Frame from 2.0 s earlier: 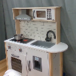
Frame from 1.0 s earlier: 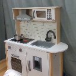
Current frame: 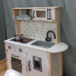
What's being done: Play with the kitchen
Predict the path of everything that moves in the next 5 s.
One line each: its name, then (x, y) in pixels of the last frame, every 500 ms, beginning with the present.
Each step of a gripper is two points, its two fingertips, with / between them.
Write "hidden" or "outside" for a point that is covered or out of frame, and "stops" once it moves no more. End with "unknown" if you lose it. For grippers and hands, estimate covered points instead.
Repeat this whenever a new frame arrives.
gripper: outside outside outside outside outside outside/(1, 24) outside/(3, 21) (4, 20)/(10, 21) (11, 19)/(16, 20) (17, 18)/(23, 18) (24, 19)/(29, 19)

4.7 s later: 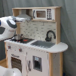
gripper: (20, 18)/(25, 19) (26, 19)/(31, 19) (29, 19)/(35, 19) (31, 18)/(36, 18) (31, 17)/(37, 17) (32, 17)/(37, 17) (33, 16)/(38, 17) (33, 16)/(36, 16) (35, 16)/(35, 16) (32, 15)/(37, 16) (31, 16)/(36, 16)

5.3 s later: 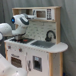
white toy microwave door: (43, 14) (43, 14) (42, 14) (42, 15) (42, 15) (42, 15) (43, 14) stops
gripper: (33, 16)/(33, 16) (33, 16)/(33, 16) (33, 16)/(33, 16) (32, 16)/(32, 16) (31, 17)/(31, 17) (30, 17)/(30, 17) (25, 16)/(31, 17) (21, 17)/(27, 18) (23, 18)/(28, 19) (25, 17)/(31, 18) (29, 17)/(34, 17)

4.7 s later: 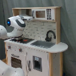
gripper: (26, 17)/(32, 17) (29, 17)/(35, 17) (31, 17)/(36, 17) (34, 17)/(34, 17) (33, 16)/(33, 16) (33, 17)/(33, 17) (32, 17)/(32, 17) (30, 17)/(32, 17) (28, 15)/(34, 16) (24, 11)/(29, 12) (18, 8)/(24, 9)

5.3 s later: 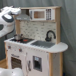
gripper: (14, 6)/(20, 7) (9, 5)/(15, 6) (6, 4)/(12, 6) (5, 4)/(11, 6) (5, 4)/(11, 7) (6, 4)/(12, 7) (7, 4)/(12, 8) (7, 3)/(12, 7) (7, 2)/(12, 7) (7, 3)/(12, 9) (9, 5)/(14, 11)

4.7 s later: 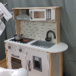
gripper: (8, 3)/(13, 9) (11, 5)/(15, 11) (16, 7)/(20, 14) (20, 9)/(23, 15) (22, 12)/(22, 12) (25, 13)/(25, 13) (30, 14)/(30, 14) (32, 15)/(32, 15) (32, 16)/(32, 16) (32, 17)/(32, 17) (32, 18)/(32, 18)

